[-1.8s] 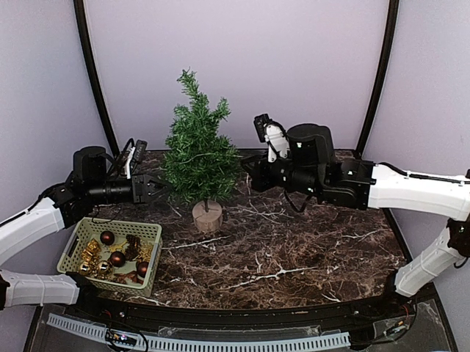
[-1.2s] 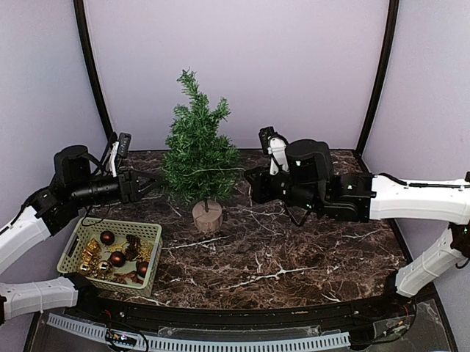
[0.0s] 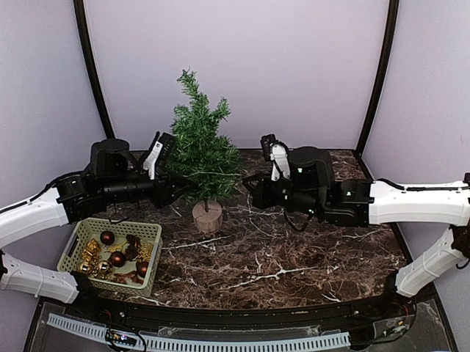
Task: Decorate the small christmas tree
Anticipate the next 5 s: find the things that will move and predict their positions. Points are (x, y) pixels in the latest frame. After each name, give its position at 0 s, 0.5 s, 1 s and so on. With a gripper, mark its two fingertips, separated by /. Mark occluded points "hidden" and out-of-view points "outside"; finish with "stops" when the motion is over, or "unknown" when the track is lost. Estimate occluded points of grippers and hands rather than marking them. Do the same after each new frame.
thin wire string lights: (231, 178) (229, 184) (230, 185) (228, 185) (228, 185) (229, 185) (229, 184) (227, 181) (224, 173) (222, 177) (219, 187)
robot's left gripper: (187, 179)/(193, 184) (190, 175)/(192, 177) (189, 179)/(194, 182) (185, 184)/(186, 184) (182, 184)/(182, 184) (181, 185)/(181, 185) (171, 180)/(171, 180) (167, 176)/(167, 177) (167, 176)/(167, 176) (163, 173)/(164, 173) (162, 165)/(163, 166)
robot's right gripper: (244, 182)/(244, 182) (238, 189)/(238, 189) (242, 192)/(242, 192) (247, 195)/(247, 195) (253, 188)/(254, 188) (255, 175)/(255, 175) (255, 182)/(255, 182) (250, 168)/(251, 168) (240, 152)/(240, 152) (237, 167)/(237, 167) (219, 192)/(219, 192)

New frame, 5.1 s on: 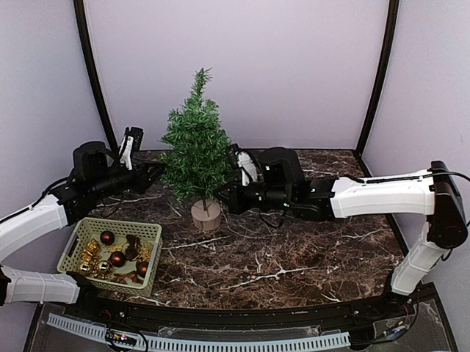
small green christmas tree: (199, 155) (199, 155) (199, 155) (199, 155) (199, 155) (195, 156) (188, 157) stops
thin wire string lights: (219, 189) (221, 189) (224, 189) (224, 189) (225, 189) (233, 180) (240, 165) (233, 162) (228, 161) (225, 160) (220, 153)
robot's left gripper: (159, 164)/(164, 166) (141, 172)/(156, 174) (167, 208)/(179, 210) (175, 211)/(188, 210) (182, 209)/(186, 208) (174, 200)/(174, 200) (163, 191)/(163, 191) (154, 180)/(162, 179) (144, 184)/(155, 181) (164, 201)/(167, 199) (129, 149)/(141, 144)
robot's right gripper: (215, 192)/(215, 192) (217, 194)/(226, 192) (267, 199)/(289, 199) (268, 242)/(287, 242) (268, 245)/(268, 245) (301, 182)/(302, 182) (323, 142)/(324, 142) (304, 136)/(304, 136) (288, 145)/(288, 145) (284, 144)/(284, 144) (268, 110)/(269, 110)

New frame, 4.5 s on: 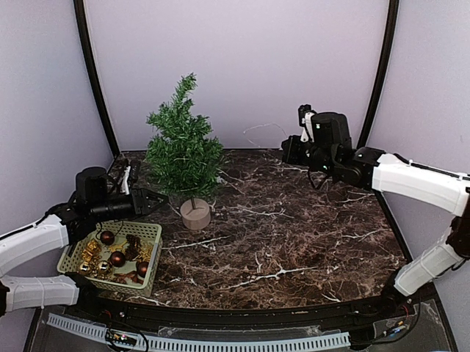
thin wire string lights: (225, 160) (220, 153) (218, 152) (215, 151) (213, 150) (213, 150) (213, 149) (213, 149) (214, 141) (206, 139) (196, 134)
robot's left gripper: (164, 201)/(167, 199) (129, 149)/(141, 144) (164, 91)/(175, 88) (198, 87)/(205, 86) (214, 97)/(216, 96) (216, 94)/(216, 94) (216, 94)/(216, 94) (215, 97)/(215, 97) (203, 86)/(203, 86) (192, 88)/(192, 88) (180, 92)/(180, 92)
robot's right gripper: (284, 144)/(284, 144) (268, 110)/(269, 110) (246, 104)/(246, 104) (233, 108)/(233, 108) (231, 103)/(231, 103) (233, 114)/(252, 115) (258, 138)/(281, 139) (251, 144)/(254, 144) (269, 97)/(269, 97) (225, 82)/(226, 82) (181, 35)/(181, 35)

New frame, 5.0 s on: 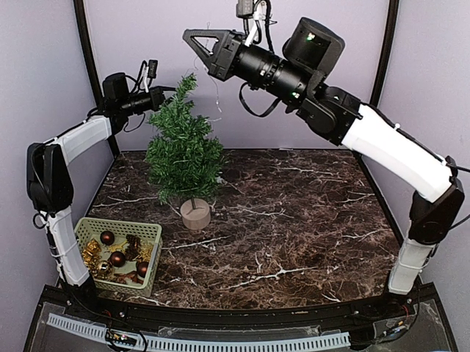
thin wire string lights: (197, 133) (184, 147) (177, 159) (175, 163) (173, 162) (172, 160) (169, 161) (178, 161) (188, 160) (198, 158) (207, 149)
robot's left gripper: (181, 92)/(181, 92) (170, 97)/(170, 97) (158, 100)/(159, 100) (153, 114)/(153, 114) (152, 111)/(152, 111) (152, 101)/(152, 101) (152, 107)/(152, 107) (152, 119)/(152, 119) (152, 129)/(155, 128) (136, 132)/(143, 131) (133, 103)/(141, 104)
robot's right gripper: (185, 35)/(186, 35) (128, 108)/(129, 108) (119, 158)/(119, 158) (133, 217)/(133, 216) (127, 195)/(127, 195) (119, 176)/(120, 175) (102, 175)/(102, 174) (148, 223)/(148, 223) (191, 193)/(191, 193) (224, 178)/(224, 178) (253, 123)/(253, 123)

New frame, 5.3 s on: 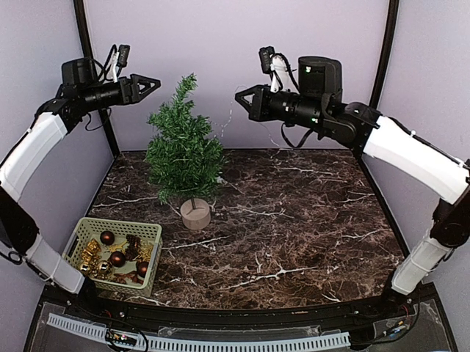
thin wire string lights: (211, 143) (207, 141) (204, 141) (205, 141) (206, 136) (206, 136) (197, 136) (187, 141) (184, 146) (181, 150) (180, 150)
robot's left gripper: (151, 86)/(160, 84) (191, 81)/(197, 80) (207, 90)/(207, 90) (211, 91)/(211, 91) (210, 89)/(210, 89) (210, 88)/(210, 88) (199, 85)/(199, 85) (184, 85)/(185, 85) (173, 87)/(174, 87) (166, 97)/(168, 98) (144, 99)/(155, 100)
robot's right gripper: (237, 97)/(237, 97) (215, 92)/(215, 92) (211, 86)/(211, 86) (215, 96)/(220, 96) (249, 115)/(264, 117) (253, 126)/(253, 126) (230, 91)/(230, 91) (173, 93)/(174, 93) (152, 105)/(152, 105) (151, 146)/(151, 146) (147, 152)/(147, 152)

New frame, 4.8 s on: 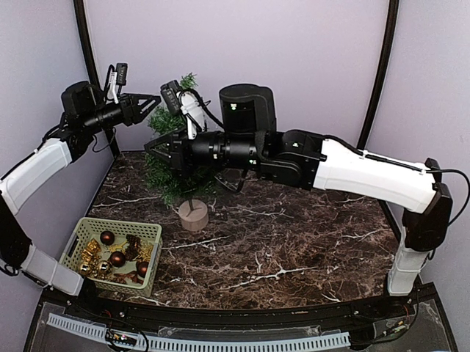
robot's left gripper: (153, 98)/(160, 100) (134, 106)/(150, 107) (120, 96)/(132, 89) (142, 105)/(147, 97) (146, 104)/(148, 100) (150, 103)/(150, 103) (145, 107)/(145, 107) (145, 119)/(145, 119) (147, 124)/(147, 124) (152, 123)/(152, 123) (153, 118)/(153, 118)
robot's right gripper: (146, 148)/(147, 148) (148, 155)/(148, 155) (147, 154)/(148, 154) (147, 155)/(147, 155) (147, 155)/(147, 155) (146, 154)/(147, 154) (133, 142)/(133, 141) (131, 172)/(132, 172) (150, 177)/(151, 177) (170, 159)/(170, 158) (171, 118)/(172, 118)

